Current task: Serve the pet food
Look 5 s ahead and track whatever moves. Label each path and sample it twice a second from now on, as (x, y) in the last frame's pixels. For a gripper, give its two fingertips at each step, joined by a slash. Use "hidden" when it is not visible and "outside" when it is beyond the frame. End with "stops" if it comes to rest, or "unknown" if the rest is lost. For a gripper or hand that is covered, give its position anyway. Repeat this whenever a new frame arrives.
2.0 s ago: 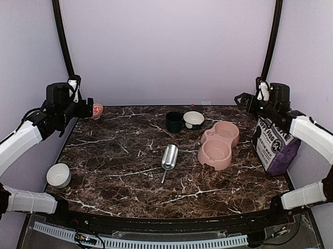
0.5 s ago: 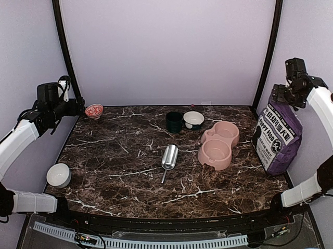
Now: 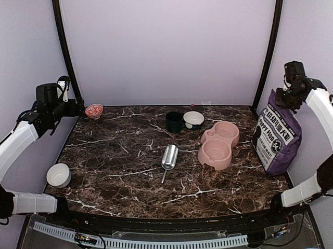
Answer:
purple pet food bag: (277, 136) (276, 136) (273, 127) (265, 117) (236, 101) (199, 106) (165, 108) (146, 117) (139, 123) stops
robot's left gripper: (64, 102)/(83, 102) (64, 101)/(83, 102) (63, 101)/(83, 101) (63, 100)/(83, 101) (64, 100)/(83, 101) (64, 100)/(84, 101) (64, 100)/(84, 101) (63, 100)/(83, 100) (62, 100)/(83, 100) (66, 100)/(86, 101) (82, 111)/(97, 112)
robot's right gripper: (279, 102)/(286, 103) (282, 102)/(282, 103) (283, 97)/(283, 97) (275, 81)/(275, 81) (244, 66)/(244, 66) (197, 66)/(197, 66) (162, 70)/(163, 70) (137, 78)/(138, 77) (135, 87)/(136, 86) (162, 26)/(176, 27) (184, 82)/(190, 81)

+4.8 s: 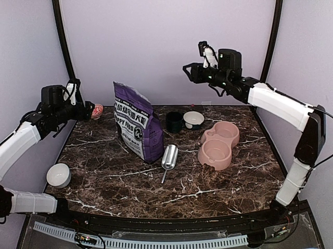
purple pet food bag: (138, 125) (138, 125) (136, 127) (134, 129) (132, 129) stops
robot's left gripper: (76, 104)/(94, 106) (95, 125)/(108, 123) (108, 137)/(119, 133) (111, 137)/(121, 133) (108, 131)/(118, 128) (99, 111)/(111, 109) (100, 98)/(111, 95) (108, 94)/(116, 91) (115, 98)/(122, 95) (115, 98)/(123, 95) (109, 94)/(117, 92)
robot's right gripper: (183, 68)/(191, 68) (175, 103)/(178, 103) (160, 130)/(162, 129) (151, 136)/(153, 135) (137, 144)/(139, 143) (144, 128)/(147, 127) (148, 96)/(152, 97) (138, 83)/(142, 87) (133, 82)/(137, 87) (131, 86)/(135, 91) (131, 86)/(135, 91)

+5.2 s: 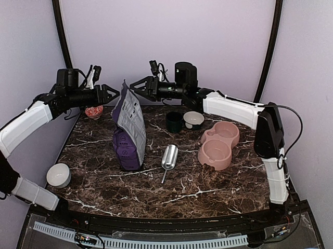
purple pet food bag: (130, 130) (130, 131) (130, 131) (131, 132) (131, 132) (132, 133) (130, 136) (127, 137) stops
robot's left gripper: (112, 97)/(119, 94) (116, 100)/(122, 97) (118, 101)/(124, 99) (121, 101)/(126, 99) (125, 103)/(130, 101) (131, 105)/(136, 104) (129, 108)/(136, 106) (127, 108)/(134, 107) (126, 106)/(133, 106) stops
robot's right gripper: (131, 87)/(135, 92) (130, 88)/(134, 92) (128, 90)/(130, 92) (127, 93)/(129, 95) (132, 99)/(132, 99) (140, 106)/(140, 106) (136, 119)/(136, 119) (129, 122)/(131, 123) (138, 107)/(141, 110) (137, 101)/(139, 104) (136, 101)/(137, 104)

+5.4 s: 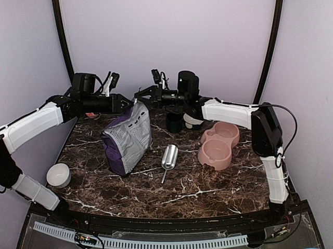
robot's left gripper: (127, 105)/(133, 105) (127, 105)/(134, 104) (130, 103)/(134, 103) (130, 102)/(134, 102) (124, 94)/(126, 94) (125, 97)/(131, 97) (126, 99)/(132, 98) (128, 97)/(130, 97) (127, 97)/(128, 97) (127, 97)/(128, 97) (123, 95)/(126, 95)
robot's right gripper: (136, 96)/(137, 98) (137, 97)/(137, 97) (137, 97)/(137, 97) (138, 102)/(138, 102) (138, 103)/(138, 103) (138, 104)/(138, 104) (138, 105)/(139, 105) stops

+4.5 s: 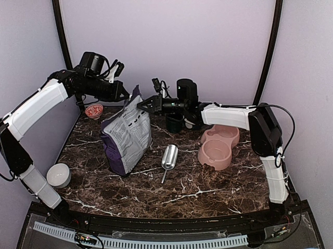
robot's left gripper: (127, 97)/(128, 97) (124, 95)/(126, 95) (123, 94)/(128, 93) (125, 96)/(130, 96) (123, 104)/(128, 104) (126, 106)/(129, 106) (125, 106)/(125, 106) (125, 106)/(126, 106) (125, 105)/(126, 105) (125, 105)/(125, 105) (112, 96)/(113, 96)
robot's right gripper: (138, 106)/(139, 107) (138, 106)/(139, 107) (138, 106)/(139, 107) (134, 96)/(137, 99) (128, 88)/(129, 91) (127, 94)/(129, 97) (131, 100)/(133, 102) (130, 99)/(133, 101) (129, 101)/(130, 102) stops

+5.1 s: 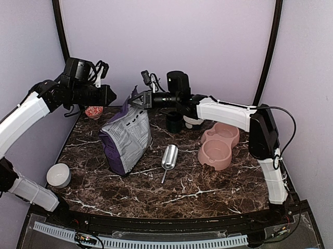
purple pet food bag: (126, 136) (126, 136) (126, 136) (126, 136) (126, 136) (125, 136) (125, 136) (124, 136) (124, 136) (116, 132) (121, 134)
robot's left gripper: (113, 97)/(116, 97) (121, 105)/(128, 105) (126, 108)/(127, 108) (125, 107)/(125, 107) (125, 107)/(125, 107) (124, 107)/(125, 107) (123, 107)/(123, 107) (119, 106)/(119, 106) (117, 105)/(118, 105) (104, 101)/(104, 101) (119, 102)/(119, 102)
robot's right gripper: (130, 102)/(130, 102) (130, 101)/(130, 101) (130, 102)/(130, 102) (130, 105)/(132, 107) (129, 105)/(131, 107) (128, 107)/(129, 107) (127, 107)/(128, 107) (126, 106)/(126, 106) (126, 105)/(126, 105) (138, 110)/(138, 110) (131, 101)/(135, 105)

